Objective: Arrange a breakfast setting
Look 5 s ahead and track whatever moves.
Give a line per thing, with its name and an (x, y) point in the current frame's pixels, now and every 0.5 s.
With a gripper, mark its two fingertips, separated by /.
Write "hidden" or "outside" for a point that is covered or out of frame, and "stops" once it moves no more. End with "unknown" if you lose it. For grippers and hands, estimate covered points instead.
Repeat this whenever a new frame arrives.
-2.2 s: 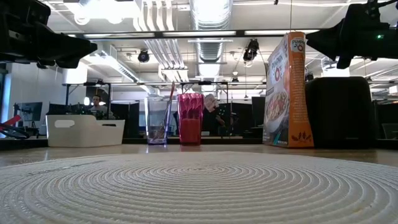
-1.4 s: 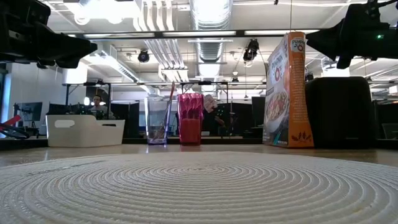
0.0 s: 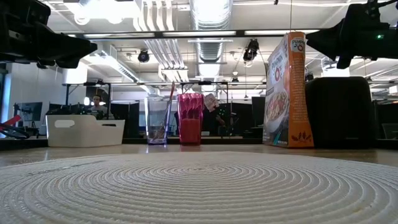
robot's left gripper: (97, 49)/(91, 46) (97, 47)/(92, 45) (97, 45)/(92, 43) (99, 41)/(95, 39) (101, 38)/(100, 32) (105, 34)/(104, 28) (127, 38)/(128, 32) (142, 80)/(144, 77) (156, 105)/(153, 101) (179, 117)/(176, 114) (180, 142)/(175, 141)

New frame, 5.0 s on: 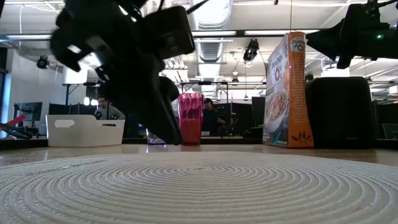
round white woven placemat: (200, 170) (206, 169) (213, 167) (221, 162) (214, 158) (198, 156) stops
robot's left gripper: (180, 142)/(175, 141) (156, 158)/(143, 160) (165, 181)/(156, 188) (187, 170)/(185, 175) (177, 170)/(176, 175) (163, 156)/(162, 160) (170, 152)/(169, 156) (179, 148)/(178, 151) (175, 117)/(174, 120) (124, 83)/(123, 86) (94, 80)/(94, 81)

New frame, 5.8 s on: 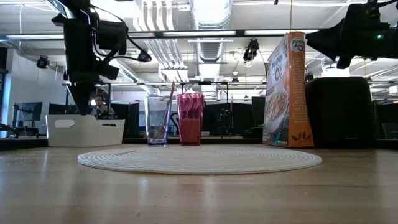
white plastic bin with handles: (85, 131) (85, 131) (85, 131) (85, 131) (84, 131) (78, 128) (73, 120) (89, 111) (121, 100) (161, 110) (182, 112)
robot's left gripper: (82, 114)/(82, 116) (80, 125)/(80, 127) (91, 111)/(92, 112) (82, 115)/(82, 117) (79, 124)/(79, 126) (78, 127)/(78, 127) (73, 114)/(73, 114) (85, 100)/(85, 100) (100, 82)/(100, 82) (128, 95)/(128, 95) (135, 108)/(135, 108)
robot's right gripper: (305, 41)/(306, 45) (305, 41)/(305, 45) (305, 41)/(306, 45) (305, 41)/(305, 45) (305, 41)/(306, 45) (305, 41)/(305, 45) (305, 41)/(306, 45) (305, 41)/(306, 45) (305, 41)/(305, 45) (305, 40)/(305, 46) (302, 27)/(301, 35)

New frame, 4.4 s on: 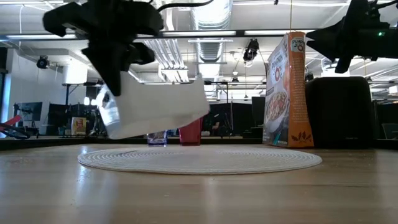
white plastic bin with handles: (154, 108) (180, 112) (193, 112) (204, 113) (206, 111) (211, 109) (219, 106) (224, 105) (230, 107) (236, 108) (243, 105)
robot's left gripper: (120, 95)/(120, 95) (132, 108)/(132, 108) (144, 106)/(144, 106) (145, 113)/(145, 113) (145, 114)/(145, 114) (149, 112)/(149, 112) (152, 110)/(152, 110) (159, 108)/(159, 108) (165, 106)/(165, 106) (166, 108)/(166, 108) (192, 96)/(181, 99)
robot's right gripper: (305, 40)/(305, 46) (304, 30)/(303, 38) (290, 33)/(290, 41) (288, 8)/(284, 17) outside/(275, 5) (281, 24)/(271, 30) (278, 47)/(266, 51) (286, 60)/(273, 64) (296, 83)/(281, 86) (296, 82)/(292, 83) (299, 83)/(299, 83)

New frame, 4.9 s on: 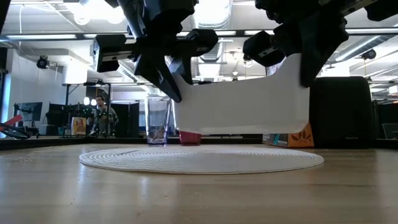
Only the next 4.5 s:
white plastic bin with handles: (241, 105) (258, 108) (301, 117) (354, 114) (388, 113) hidden hidden hidden hidden hidden
robot's left gripper: (190, 96)/(181, 99) (205, 88)/(187, 94) (228, 71)/(215, 79) (210, 88)/(198, 96) (207, 90)/(195, 97) (208, 89)/(196, 97) (211, 87)/(200, 95) (216, 83)/(205, 91) stops
robot's right gripper: (299, 83)/(299, 83) (321, 92)/(321, 92) (342, 93)/(342, 93) outside outside outside stops

